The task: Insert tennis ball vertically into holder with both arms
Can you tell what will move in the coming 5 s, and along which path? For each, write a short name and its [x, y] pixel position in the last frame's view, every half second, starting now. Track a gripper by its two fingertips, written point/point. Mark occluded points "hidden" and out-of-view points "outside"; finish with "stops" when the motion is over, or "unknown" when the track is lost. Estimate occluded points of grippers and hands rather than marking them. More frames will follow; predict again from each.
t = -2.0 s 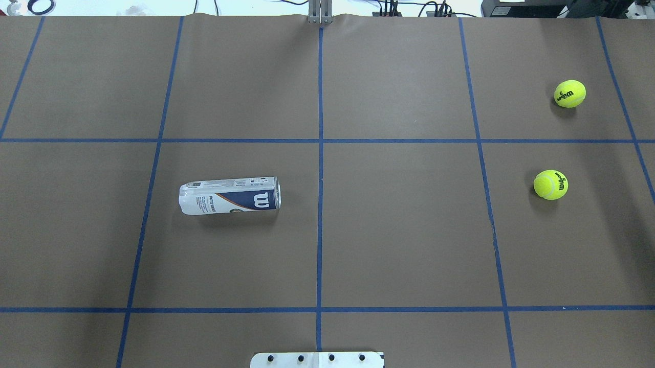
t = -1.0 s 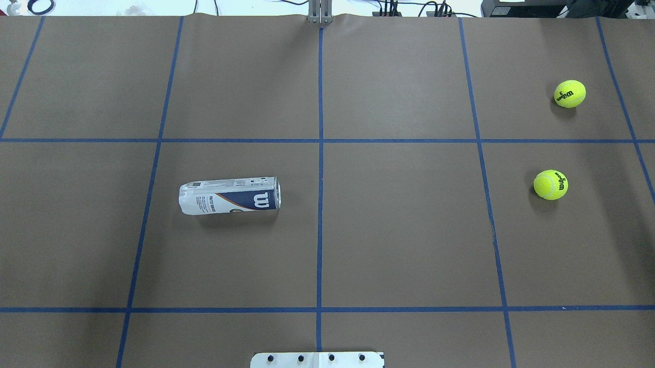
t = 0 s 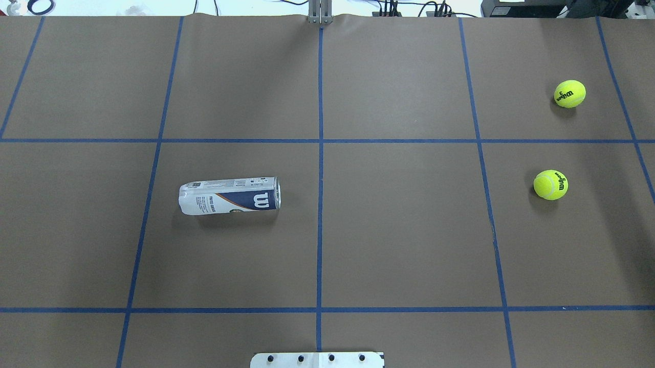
white and blue tennis ball can: [230, 195] [230, 195] [230, 195] [230, 195] [230, 195] [230, 195] [230, 195] [230, 195] [233, 195] [239, 194] [262, 177]
robot's left gripper: outside [94, 92]/[112, 123] [199, 117]/[212, 152] [256, 135]/[266, 172] [266, 148]/[272, 186] [273, 167]/[277, 205] [275, 171]/[279, 208] [276, 175]/[280, 211] [277, 179]/[281, 214] [283, 181]/[287, 211] [309, 151]/[318, 184]

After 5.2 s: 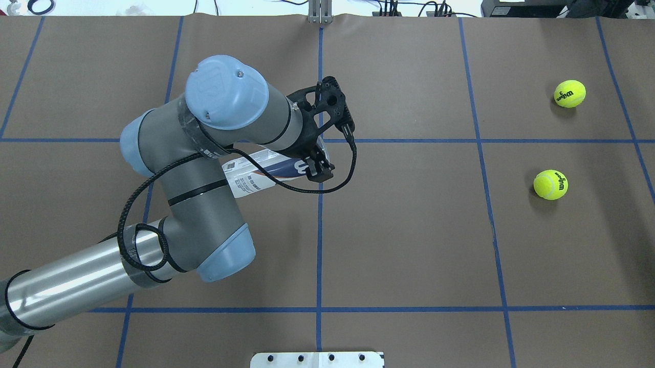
white and blue tennis ball can: [271, 171] [306, 131] [336, 93] [324, 113] [309, 125] [295, 136] [293, 145] [295, 150] stops
robot's left gripper: [318, 134]/[330, 167] [345, 74]/[370, 105] [338, 39]/[370, 62] [318, 68]/[345, 86] [298, 86]/[323, 105] [283, 101]/[306, 121] [283, 110]/[306, 131] [279, 111]/[306, 137] [282, 108]/[310, 135] [269, 112]/[297, 142] [203, 138]/[228, 171]

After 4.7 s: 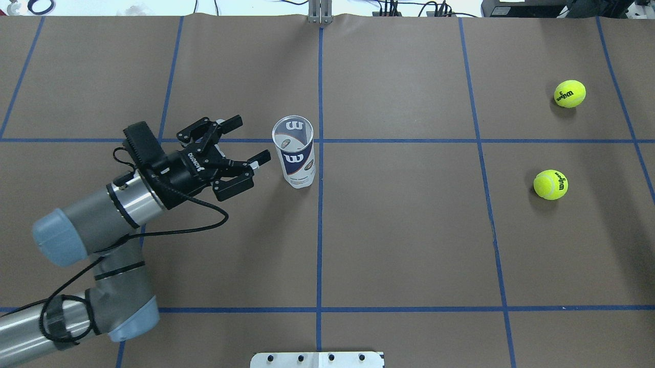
yellow tennis ball: [551, 185] [551, 185] [551, 185] [551, 185] [551, 185] [552, 185] [551, 181] [549, 176] [546, 162] [518, 123] [480, 99]
robot's left gripper: [242, 120]/[269, 152] [181, 160]/[203, 192] [176, 176]/[198, 205] [180, 175]/[202, 204] [185, 174]/[207, 203] [189, 172]/[212, 201] [194, 171]/[216, 200] [194, 171]/[216, 200] [204, 170]/[226, 198] [232, 167]/[255, 192] [261, 164]/[284, 188]
robot's right gripper: outside outside [604, 149]/[642, 150] [545, 170]/[581, 170] [541, 178]/[576, 175] [536, 182]/[570, 178] [535, 184]/[569, 180] [535, 183]/[560, 180] [534, 160]/[557, 159] [507, 117]/[530, 118] [464, 91]/[488, 97]

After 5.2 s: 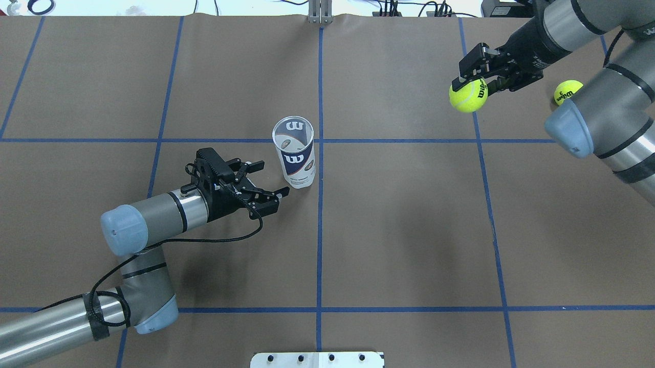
yellow tennis ball: [469, 95] [445, 92] [436, 91] [425, 91] [412, 89] [399, 86] [386, 85] [370, 87] [354, 89] [327, 99] [310, 120]
robot's left gripper: [266, 165]/[290, 189] [276, 165]/[299, 190] [282, 164]/[305, 189] [283, 156]/[307, 181] [286, 153]/[311, 179] [293, 150]/[317, 176] [289, 142]/[314, 168] [289, 143]/[314, 168] [293, 145]/[318, 170] stops
robot's right gripper: [454, 88]/[478, 95] [431, 85]/[456, 93] [422, 84]/[447, 92] [410, 83]/[436, 92] [395, 79]/[422, 90] [385, 76]/[412, 88] [374, 76]/[402, 88] [361, 79]/[390, 91] [337, 79]/[367, 93] [312, 89]/[343, 102] [294, 109]/[326, 121]

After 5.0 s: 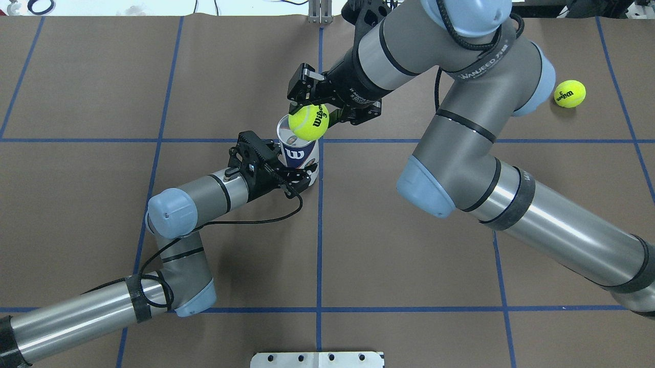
yellow tennis ball: [309, 121] [300, 127] [297, 123] [295, 118] [294, 119] [296, 126] [296, 127] [296, 128] [296, 131] [297, 151] [297, 161]
robot's right gripper: [294, 110]/[325, 122] [285, 119]/[317, 129] [282, 113]/[313, 124] [281, 108]/[312, 119] [276, 105]/[312, 117] [271, 100]/[315, 116] [275, 82]/[304, 94] [289, 91]/[289, 91] [284, 125]/[284, 125] [282, 124]/[282, 124] [290, 97]/[292, 98]

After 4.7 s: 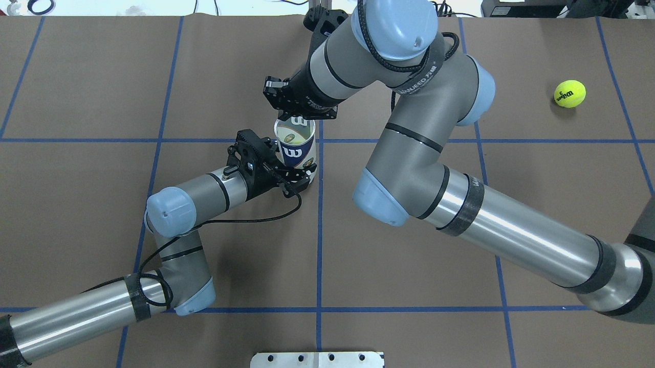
yellow tennis ball: [569, 94] [569, 94] hidden hidden [569, 94] [569, 94] [569, 94] [567, 92] [566, 91] [556, 75] [499, 30]
robot's right gripper: [283, 115]/[283, 115] [303, 74]/[314, 80] [385, 28]/[409, 39] [503, 33]/[538, 34] [556, 67]/[586, 58] [571, 77]/[600, 63] [560, 88]/[589, 74] [555, 98]/[584, 83] [556, 99]/[582, 84] [550, 77]/[571, 66] [488, 27]/[511, 28]

